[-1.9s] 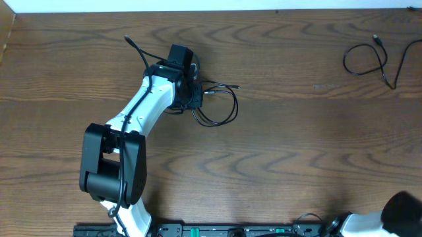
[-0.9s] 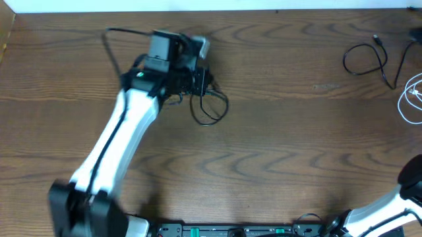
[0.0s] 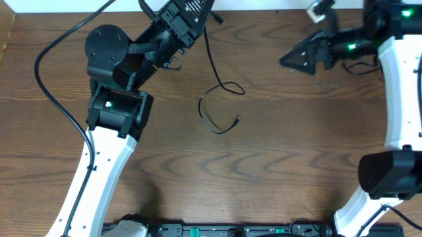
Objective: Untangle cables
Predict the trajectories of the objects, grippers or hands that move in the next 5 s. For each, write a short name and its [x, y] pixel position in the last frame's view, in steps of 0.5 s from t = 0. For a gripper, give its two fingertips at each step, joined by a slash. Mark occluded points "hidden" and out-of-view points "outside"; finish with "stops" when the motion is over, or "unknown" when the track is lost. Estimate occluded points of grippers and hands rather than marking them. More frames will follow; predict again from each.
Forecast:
black USB cable: [218, 89] [202, 88] [204, 84] [238, 76] [338, 76] [412, 120] [415, 127] [418, 134] [419, 137] hidden hidden
robot's left gripper: outside outside outside [194, 23]/[196, 17] [186, 77]/[199, 66] [186, 77]/[199, 67] [185, 77]/[199, 67] [185, 77]/[199, 67] [171, 86]/[197, 68] stops
robot's right gripper: [279, 62]/[293, 49] [237, 90]/[238, 66] [198, 93]/[197, 82] [238, 55]/[238, 55] [376, 12]/[376, 12] outside outside outside [389, 32]/[418, 47] [337, 95]/[382, 94] [332, 106]/[375, 107]

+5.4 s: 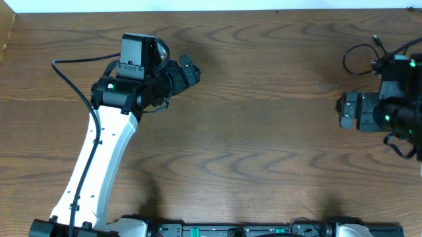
robot's left gripper: [171, 86]/[196, 68] [171, 87]/[196, 68] [170, 87]/[196, 68] [170, 87]/[196, 68] [170, 87]/[196, 68] [165, 85]/[192, 69] [147, 86]/[178, 74] [120, 106]/[152, 96] [117, 131]/[148, 123] [117, 138]/[149, 131] [116, 137]/[149, 131]
robot's right gripper: [338, 103]/[383, 104] [349, 115]/[399, 115] [323, 123]/[365, 121] [312, 131]/[350, 129] [310, 133]/[347, 130] stops

